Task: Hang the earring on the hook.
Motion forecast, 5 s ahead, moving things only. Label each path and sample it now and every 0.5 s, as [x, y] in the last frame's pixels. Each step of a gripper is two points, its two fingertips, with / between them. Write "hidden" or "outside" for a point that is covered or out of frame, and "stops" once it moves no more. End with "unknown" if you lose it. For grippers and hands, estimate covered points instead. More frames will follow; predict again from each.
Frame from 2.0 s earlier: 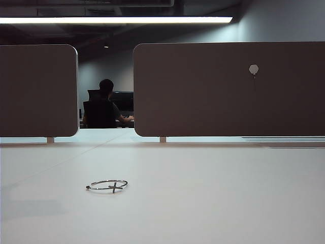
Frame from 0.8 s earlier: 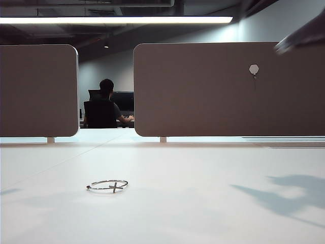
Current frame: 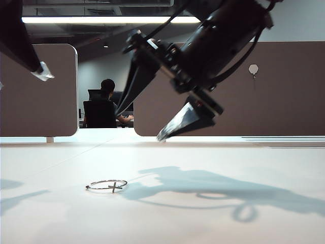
silver hoop earring with cross: [107, 186] [107, 186] [107, 186] [108, 186] [106, 184] [136, 153] [169, 64] [191, 64] [242, 141] [251, 154] [251, 154]
robot's left gripper: [3, 87]/[44, 73] [1, 86]/[43, 74] [2, 86]/[42, 75] [2, 85]/[41, 76] [2, 86]/[41, 76] outside/[39, 77] [3, 82]/[42, 74] [20, 58]/[59, 47] [36, 20]/[72, 4] [45, 30]/[81, 14] [43, 37]/[79, 22]
robot's right gripper: [118, 112]/[159, 138] [110, 171]/[151, 182] [96, 186]/[132, 193] [120, 196]/[128, 196] [124, 196]/[126, 196] [143, 128]/[144, 129] [176, 40]/[177, 41] [202, 23]/[203, 24] [236, 22]/[237, 22] [231, 98]/[256, 105] [252, 148]/[279, 152]

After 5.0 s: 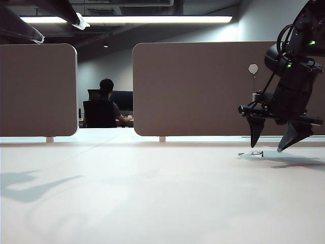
silver hoop earring with cross: [251, 154] [251, 154] [251, 154] [256, 150] [240, 132] [260, 63] [255, 69] [283, 111] [302, 138] [306, 143] [307, 144]
robot's left gripper: [43, 37]/[79, 22] [43, 37]/[79, 23] [41, 37]/[78, 24] [38, 38]/[75, 26] [36, 38]/[74, 28] [37, 26]/[74, 16] [55, 32]/[92, 25] [67, 48]/[103, 42] [67, 47]/[103, 41] [78, 52]/[111, 42] [78, 57]/[111, 48]
robot's right gripper: [252, 148]/[279, 152] [252, 154]/[275, 158] [259, 161]/[281, 162] [265, 164]/[274, 165] [250, 146]/[251, 147] [269, 59]/[270, 59] [261, 62]/[262, 62] [266, 80]/[266, 80] [272, 66]/[272, 67] [309, 96]/outside [303, 123]/outside

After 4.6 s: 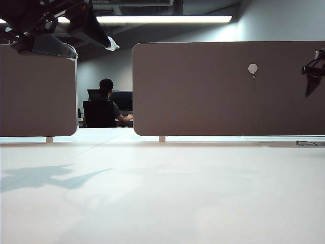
robot's left gripper: [78, 56]/[111, 46] [77, 59]/[111, 49] [74, 61]/[108, 53] [74, 61]/[108, 53] [72, 66]/[107, 58] stops
robot's right gripper: [307, 96]/outside [304, 128]/outside [309, 134]/outside [309, 144]/outside [316, 144]/[321, 143] [307, 135]/[308, 135] [296, 120]/[306, 120] [293, 136]/[305, 136] [285, 141]/[300, 140] [285, 145]/[300, 144] [284, 144]/[299, 144]

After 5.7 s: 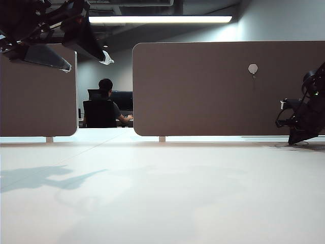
silver hoop earring with cross: [299, 143] [260, 86] [259, 68] [255, 64] [257, 73] [261, 78] [258, 82] [253, 86] stops
robot's left gripper: [72, 68]/[106, 60] [72, 68]/[107, 60] [72, 68]/[106, 60] [71, 68]/[106, 60] [70, 67]/[105, 61] [70, 67]/[104, 61] [70, 67]/[105, 61] [70, 67]/[104, 61] [66, 66]/[101, 62] [54, 1]/[55, 1] outside
robot's right gripper: [291, 144]/[292, 144] [260, 79]/[261, 80] [261, 59]/[262, 59] [257, 57]/[258, 57] [259, 64]/[260, 65] [270, 75]/[271, 75] [267, 82]/[267, 82] [260, 81]/[267, 83] [266, 70]/[271, 73] [289, 46]/[289, 46] outside

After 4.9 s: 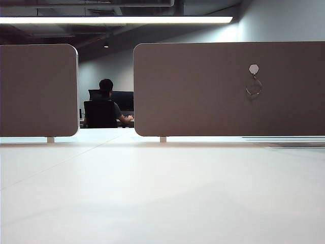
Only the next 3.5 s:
robot's right gripper: outside outside outside [322, 34]/[323, 36] outside outside outside outside

